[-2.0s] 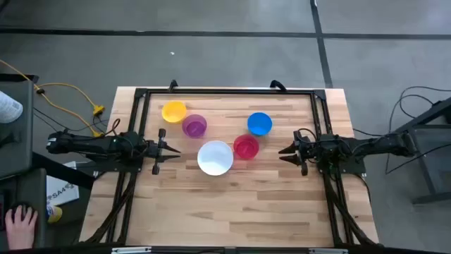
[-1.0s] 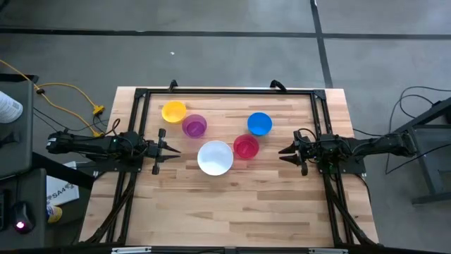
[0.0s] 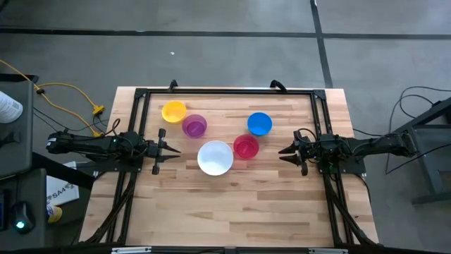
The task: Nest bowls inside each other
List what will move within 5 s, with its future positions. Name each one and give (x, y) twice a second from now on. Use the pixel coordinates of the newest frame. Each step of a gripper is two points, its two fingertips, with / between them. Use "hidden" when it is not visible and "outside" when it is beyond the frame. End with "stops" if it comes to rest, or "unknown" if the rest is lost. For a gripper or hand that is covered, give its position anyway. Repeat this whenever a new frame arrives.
robot's left gripper: (181, 153)/(181, 156) (181, 151)/(180, 155) (180, 145)/(180, 148) (184, 138)/(184, 141) (192, 131)/(193, 134) (184, 120)/(185, 123) (176, 120)/(177, 123) (173, 123)/(174, 126) (170, 109)/(171, 112) (175, 109)/(175, 111) (171, 110)/(171, 110)

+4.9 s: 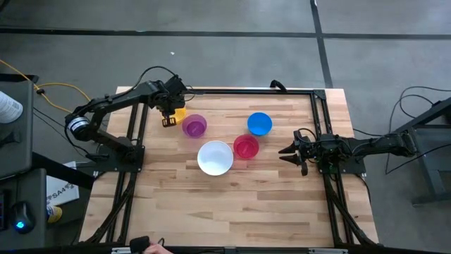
robot's left gripper: (171, 109)/(171, 110) (174, 117)/(174, 118) (175, 122)/(175, 123) (178, 123)/(178, 123) (176, 124)/(176, 125) (174, 121)/(174, 125) (172, 120)/(172, 125) stops

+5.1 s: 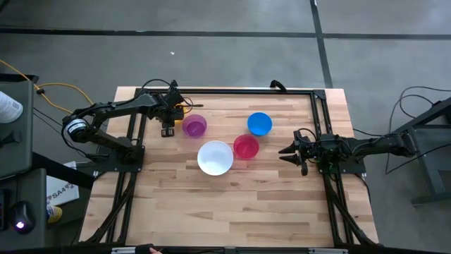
yellow bowl: (174, 113) (174, 114) (173, 114) (173, 114) (169, 109) (171, 105) (183, 113) (193, 125) (204, 138) (211, 149) (215, 154)
robot's left gripper: (173, 118)/(173, 122) (173, 120)/(173, 122) (173, 121)/(173, 122) (173, 121)/(173, 121) (171, 118)/(171, 118) (172, 114)/(172, 114) (181, 123)/(181, 123) (185, 134)/(185, 134) (195, 149)/(195, 149) (202, 157)/(202, 157) (207, 164)/(207, 164)

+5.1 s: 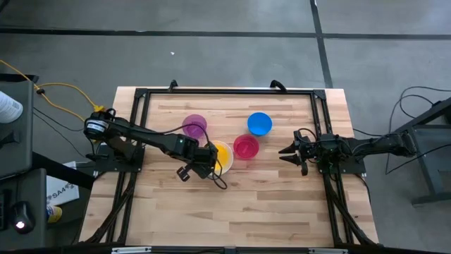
robot's left gripper: (206, 164)/(206, 164) (209, 166)/(209, 166) (208, 166)/(208, 166) (210, 166)/(209, 168) (211, 163)/(208, 166) (209, 159)/(206, 162) (205, 155)/(202, 159) (200, 138)/(199, 143) (196, 132)/(196, 137) (193, 136)/(192, 141) (192, 132)/(192, 137)

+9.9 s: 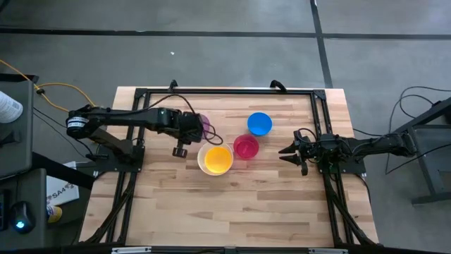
translucent purple bowl: (197, 125) (202, 137) (211, 144) (216, 149) (218, 156) (218, 157) stops
robot's left gripper: (193, 137)/(193, 137) (196, 148)/(196, 148) (204, 154)/(204, 154) (209, 160)/(209, 160) (211, 167)/(211, 167) (211, 167)/(211, 167) (211, 166)/(211, 167) (211, 169)/(211, 169) (214, 162)/(214, 163) (210, 150)/(210, 151) (202, 150)/(202, 151)

